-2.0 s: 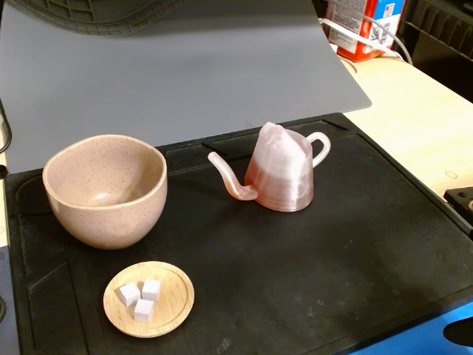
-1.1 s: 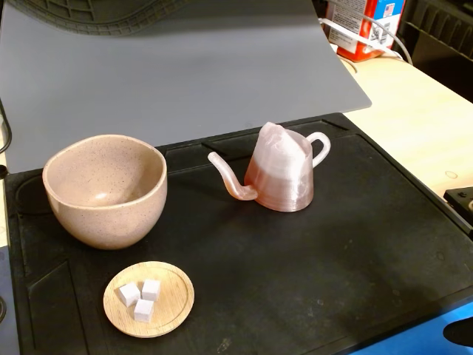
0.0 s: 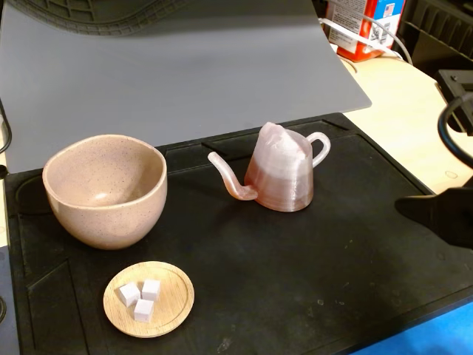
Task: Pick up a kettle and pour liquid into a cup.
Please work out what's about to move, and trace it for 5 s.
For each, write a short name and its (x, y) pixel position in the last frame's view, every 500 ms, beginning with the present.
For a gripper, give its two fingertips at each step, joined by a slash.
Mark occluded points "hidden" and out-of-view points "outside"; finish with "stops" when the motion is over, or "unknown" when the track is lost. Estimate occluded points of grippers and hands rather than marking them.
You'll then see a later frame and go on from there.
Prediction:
translucent pink kettle: (276, 170) (276, 170) (276, 170) (276, 170) (276, 170) (276, 170) (276, 170) (274, 167) (273, 142) (255, 116) (236, 114)
gripper: (412, 202)/(412, 202) (377, 172)/(364, 174) (345, 151)/(321, 157) (330, 140)/(307, 152) (325, 138)/(302, 150) (318, 137)/(296, 150) (316, 129)/(294, 143) (319, 129)/(317, 130) (321, 102)/(319, 103) (308, 80)/(305, 82) (283, 68)/(281, 70)

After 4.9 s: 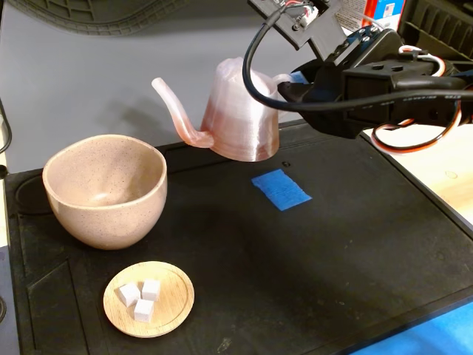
translucent pink kettle: (236, 112) (235, 119) (222, 125) (218, 115) (213, 104) (228, 113) (256, 135) (284, 156) (292, 167) (287, 170) (286, 170)
gripper: (286, 73)/(283, 75) (275, 60)/(272, 63) (258, 60)/(256, 63) (238, 33)/(238, 36) (222, 19)/(222, 22) (222, 17)/(221, 21) (273, 16)/(271, 18) (341, 102)/(339, 104) (329, 124)/(327, 125) (327, 122)/(314, 137) (316, 126)/(303, 142)

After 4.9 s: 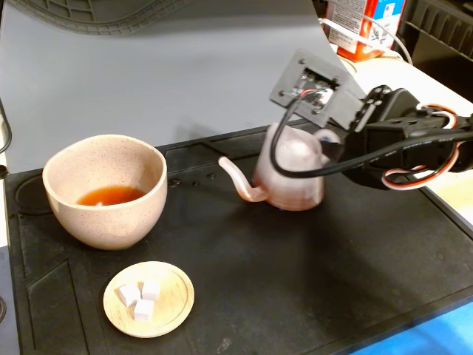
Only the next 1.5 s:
gripper: (318, 125)/(305, 141) (345, 147)/(331, 164) (426, 102)/(426, 102) (445, 215)/(444, 215)

